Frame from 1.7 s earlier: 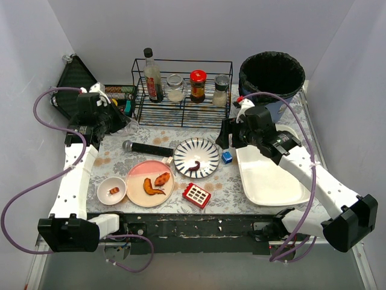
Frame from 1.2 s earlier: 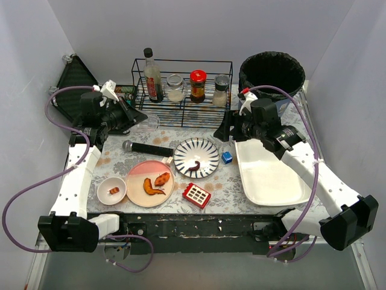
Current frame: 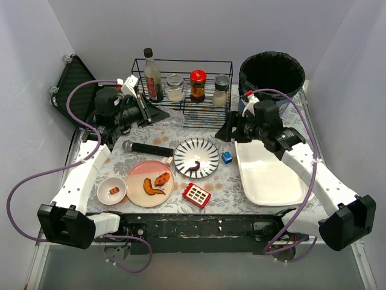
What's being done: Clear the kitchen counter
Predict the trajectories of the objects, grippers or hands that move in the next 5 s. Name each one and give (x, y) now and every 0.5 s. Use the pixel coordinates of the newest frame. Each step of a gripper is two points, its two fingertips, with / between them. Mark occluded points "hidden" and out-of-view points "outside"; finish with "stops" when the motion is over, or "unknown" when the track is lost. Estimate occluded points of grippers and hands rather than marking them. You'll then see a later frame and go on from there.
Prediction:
clear faceted glass: (171, 120) (174, 120) (177, 120) (190, 124) (195, 121) (202, 121) (214, 129) (220, 128) (227, 122) (235, 117) (262, 147)
robot's left gripper: (169, 115)/(169, 114) (171, 115)/(172, 115) (174, 115)/(175, 114) (187, 119)/(188, 119) (191, 115)/(192, 114) (199, 116)/(199, 115) (210, 123)/(210, 122) (216, 125)/(217, 124) (218, 126)/(219, 125) (204, 125)/(212, 120) (193, 124)/(203, 118)
robot's right gripper: (216, 135)/(229, 135) (218, 137)/(231, 137) (219, 137)/(232, 138) (223, 137)/(236, 138) (225, 134)/(232, 137) (227, 131)/(227, 133) (226, 132)/(228, 134) (226, 131)/(228, 133) (227, 132)/(227, 134) (238, 118)/(247, 122) (263, 148)/(278, 154)

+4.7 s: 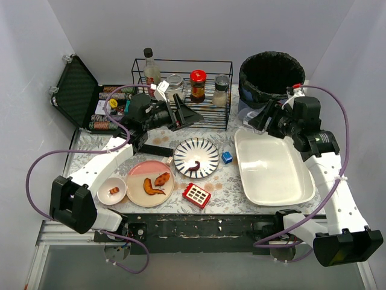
clear faceted glass: (250, 120) (270, 164) (266, 179) (264, 192) (264, 192) (262, 191) stops
robot's left gripper: (194, 123)/(204, 117) (193, 124)/(203, 118) (192, 131)/(202, 125) (191, 133)/(201, 127) (191, 133)/(201, 127) (190, 135)/(201, 129) (187, 138)/(199, 132) (156, 151)/(176, 143) (120, 160)/(139, 147) (89, 169)/(101, 149) (86, 188)/(93, 167)
robot's right gripper: (251, 122)/(264, 127) (265, 162)/(281, 167) (258, 181)/(274, 187) (260, 189)/(277, 192) (257, 189)/(273, 192) (256, 189)/(273, 191) (256, 184)/(277, 187) (253, 150)/(274, 153) (245, 149)/(265, 152) (240, 147)/(259, 148) (238, 147)/(256, 148)

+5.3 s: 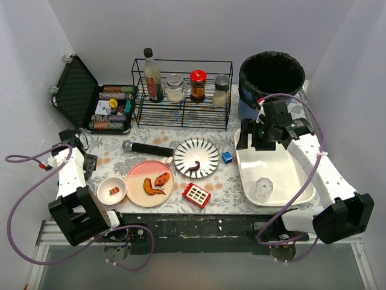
clear faceted glass: hidden hidden hidden hidden (75, 157) (105, 140) (160, 125) (195, 127) (207, 131) (212, 132) (245, 119)
robot's left gripper: (86, 191)/(92, 171) (91, 190)/(94, 177) (90, 186)/(90, 183) (88, 186)/(89, 184) (72, 163)/(72, 162) (96, 129)/(96, 128) (167, 118)/(168, 118) (190, 121)/(190, 120) (202, 131)/(202, 131) (205, 130)/(205, 130) (199, 129)/(202, 126)
robot's right gripper: (237, 147)/(255, 149) (237, 147)/(255, 149) (237, 149)/(255, 150) (238, 150)/(255, 151) (238, 150)/(256, 150) (234, 147)/(250, 147) (228, 136)/(243, 137) (219, 133)/(228, 136) (218, 134)/(222, 135) (219, 135)/(220, 135) (239, 117)/(252, 121)

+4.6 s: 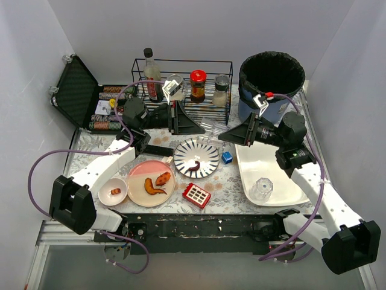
clear faceted glass: (213, 132) (249, 117) (285, 155) (285, 178) (284, 185) (283, 186) stops
robot's left gripper: (206, 130)/(205, 130) (197, 129)/(200, 125) (195, 131)/(199, 125) (195, 131)/(199, 125) (194, 132)/(199, 125) (194, 135)/(199, 128) (193, 136)/(198, 129) (191, 133)/(199, 127) (179, 135)/(193, 127) (169, 138)/(186, 130) (168, 135)/(185, 130)
robot's right gripper: (219, 135)/(221, 135) (245, 118)/(259, 122) (279, 153)/(296, 158) (281, 172)/(297, 179) (279, 178)/(295, 186) (278, 181)/(294, 190) (278, 182)/(297, 194) (280, 157)/(298, 170) (265, 141)/(281, 151) (225, 142)/(240, 145) (211, 155)/(222, 158)

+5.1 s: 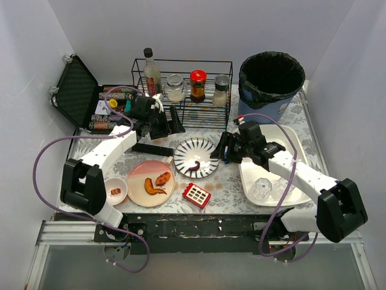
robot's left gripper: (168, 135)/(185, 131) (169, 134)/(185, 135) (173, 140)/(186, 142) (177, 142)/(182, 143) (179, 145)/(181, 145) (179, 145)/(181, 146) (181, 145)/(182, 145) (181, 145)/(183, 145) (182, 145)/(184, 146) (181, 147)/(182, 147) (180, 151)/(181, 151)
robot's right gripper: (211, 156)/(221, 158) (209, 156)/(221, 160) (209, 156)/(221, 161) (210, 157)/(222, 162) (210, 157)/(222, 162) (211, 160)/(224, 163) (209, 159)/(219, 162) (208, 161)/(216, 164) (207, 160)/(212, 162) (207, 160)/(211, 162) (210, 158)/(211, 159)

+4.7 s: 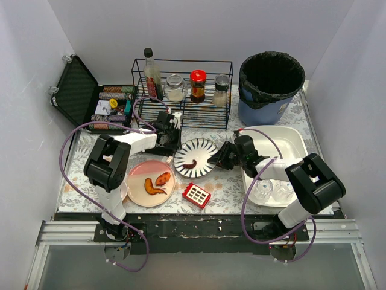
blue-striped white plate: (196, 158) (198, 155) (206, 136) (214, 117) (222, 98) (261, 74) (284, 61) (295, 66) (286, 65) stops
dark red curved food piece: (190, 165) (186, 163) (192, 143) (198, 122) (204, 102) (242, 74) (264, 63) (275, 78) (274, 83) hidden hidden
robot's left gripper: (180, 148)/(182, 149) (180, 147)/(181, 147) (179, 129)/(188, 129) (159, 111)/(173, 110) (151, 123)/(168, 121) (152, 128)/(171, 125) (153, 129)/(171, 127) (154, 129)/(172, 127) (155, 130)/(173, 127) stops
robot's right gripper: (208, 160)/(211, 162) (211, 156)/(212, 156) (215, 152)/(215, 153) (222, 139)/(223, 140) (237, 104)/(238, 105) (272, 80)/(272, 81) (297, 67)/(297, 69) (309, 70)/(310, 71) (293, 63)/(295, 64) (299, 57)/(301, 57) (303, 72)/(305, 72)

